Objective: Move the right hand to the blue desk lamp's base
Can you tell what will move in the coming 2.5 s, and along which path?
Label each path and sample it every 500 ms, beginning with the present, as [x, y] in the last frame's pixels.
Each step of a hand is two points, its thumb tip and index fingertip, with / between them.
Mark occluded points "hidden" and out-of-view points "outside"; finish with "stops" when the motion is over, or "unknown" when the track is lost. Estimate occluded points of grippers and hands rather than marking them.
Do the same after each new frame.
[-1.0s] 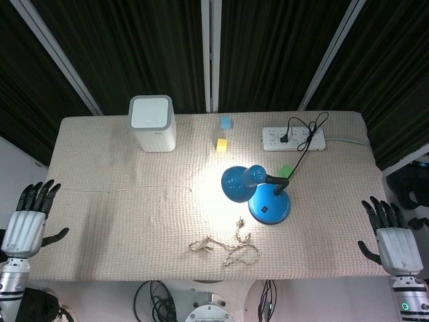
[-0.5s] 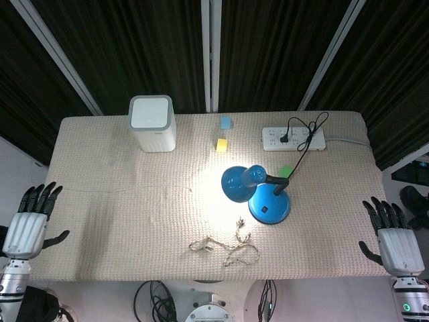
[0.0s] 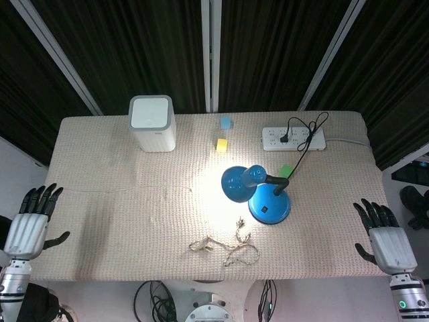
left robot hand: [69, 233]/[62, 188] [68, 235]/[62, 190] [63, 235]/[54, 189] [60, 235]/[50, 190] stops
right robot hand: [356, 245]/[354, 204] [330, 254]/[316, 209] [298, 248]/[280, 207] [288, 248]/[268, 209] [285, 248]/[264, 209] [287, 246]/[268, 207]

